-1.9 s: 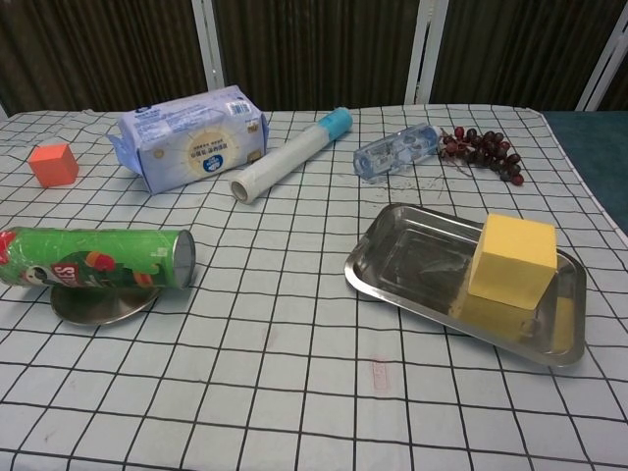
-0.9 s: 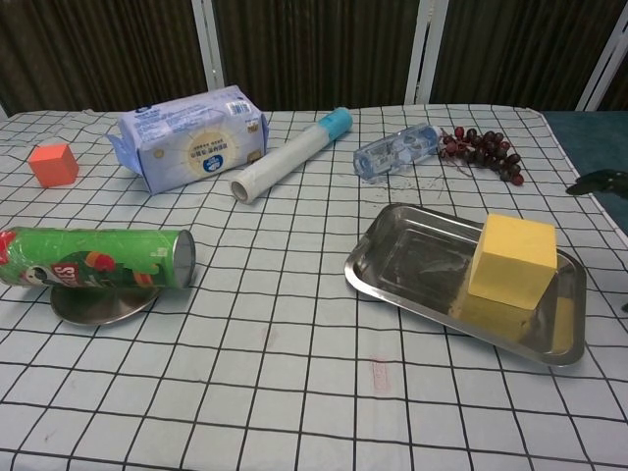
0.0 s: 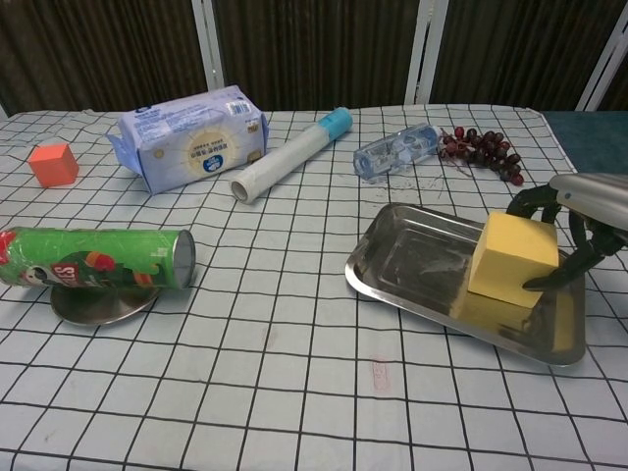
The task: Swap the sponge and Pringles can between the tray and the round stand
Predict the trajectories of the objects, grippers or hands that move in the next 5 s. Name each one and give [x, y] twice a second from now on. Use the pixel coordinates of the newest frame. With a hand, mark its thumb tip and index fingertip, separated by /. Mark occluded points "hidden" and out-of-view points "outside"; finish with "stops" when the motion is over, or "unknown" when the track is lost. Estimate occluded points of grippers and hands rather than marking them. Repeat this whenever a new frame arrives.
yellow sponge cube: [513, 258] [439, 228] [331, 214] [265, 216] [254, 222] [255, 229] stops
green Pringles can: [94, 258] [94, 258] [94, 258] [94, 258] [94, 258] [94, 258] [94, 258] [94, 258] [95, 257] [98, 249] [187, 272]
left robot hand: outside outside outside outside outside outside outside [17, 278]/[67, 193] [69, 286]/[115, 212] [71, 271]/[99, 222] [151, 287]/[178, 238]
right robot hand: [524, 286]/[507, 218] [448, 256]/[433, 188] [340, 241]/[327, 175] [273, 242]/[262, 179] [332, 231]/[308, 147] [449, 208]/[405, 90] outside outside outside outside outside

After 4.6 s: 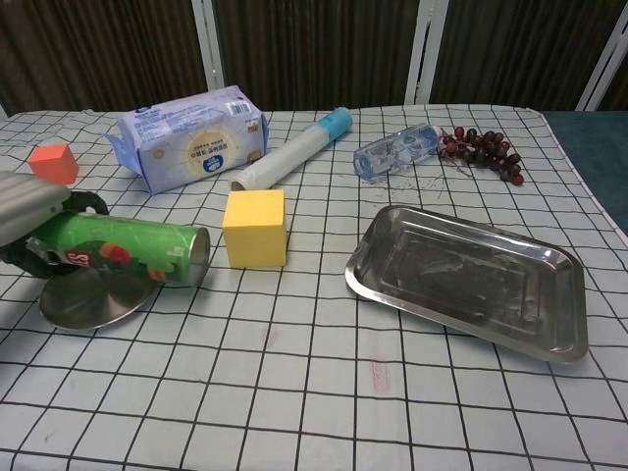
yellow sponge cube: [255, 229] [255, 229] [255, 229] [255, 229] [255, 229] [255, 229] [255, 226] [248, 212] [213, 196] [97, 199] [60, 211]
green Pringles can: [109, 246] [206, 279] [259, 303] [239, 312] [225, 317] stops
left robot hand: [80, 265]/[107, 219] [169, 293]/[196, 243] [212, 317]/[248, 255] [185, 327]/[237, 249] [180, 290]/[234, 208] [223, 252]/[271, 171] [243, 250]/[283, 183] [236, 240]/[270, 176] [199, 226]/[231, 160] [86, 232]/[117, 160] [51, 247]/[80, 170]

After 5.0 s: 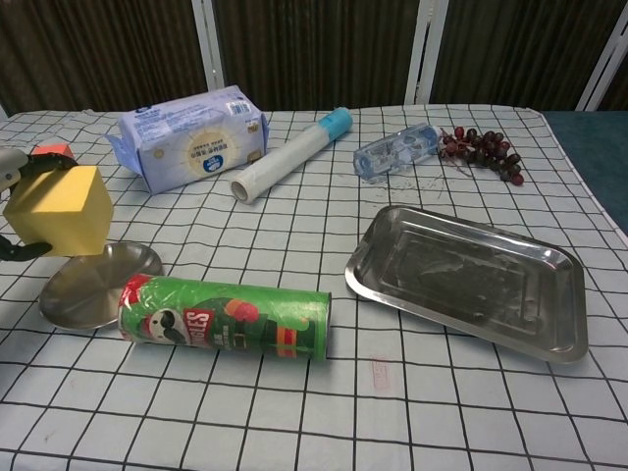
yellow sponge cube: [60, 211] [53, 235] [80, 256] [91, 265] stops
green Pringles can: [225, 317] [225, 317] [225, 317] [225, 317] [225, 317] [225, 317] [225, 317] [229, 310] [351, 241] [488, 179] [551, 203]
rectangular metal tray: [469, 282] [469, 282] [469, 282] [469, 282] [469, 282] [469, 282] [469, 282] [469, 282] [477, 282] [486, 283] [486, 283]
left robot hand: [51, 247]/[80, 170] [42, 270]/[76, 192] [12, 228]/[34, 143] outside outside outside outside outside outside outside outside
right robot hand: outside outside outside outside [470, 319]/[390, 190] [377, 340]/[305, 213] [303, 364]/[258, 273] [298, 347]/[273, 278] [406, 268]/[386, 196] [530, 199]/[511, 120] [603, 222]/[579, 135]

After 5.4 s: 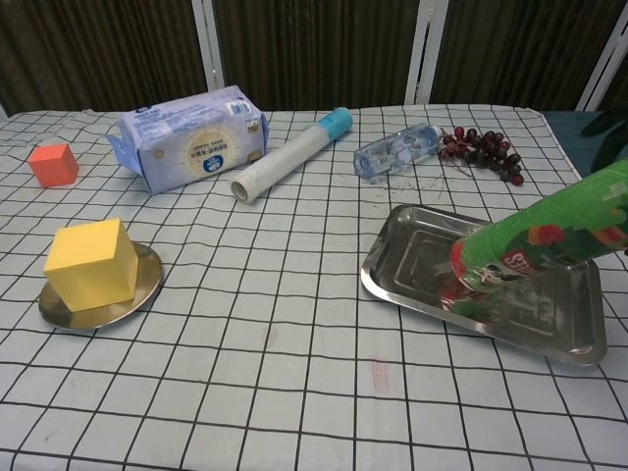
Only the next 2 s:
green Pringles can: [564, 225] [593, 258] [597, 285] stops
robot's right hand: [608, 191] outside outside outside outside

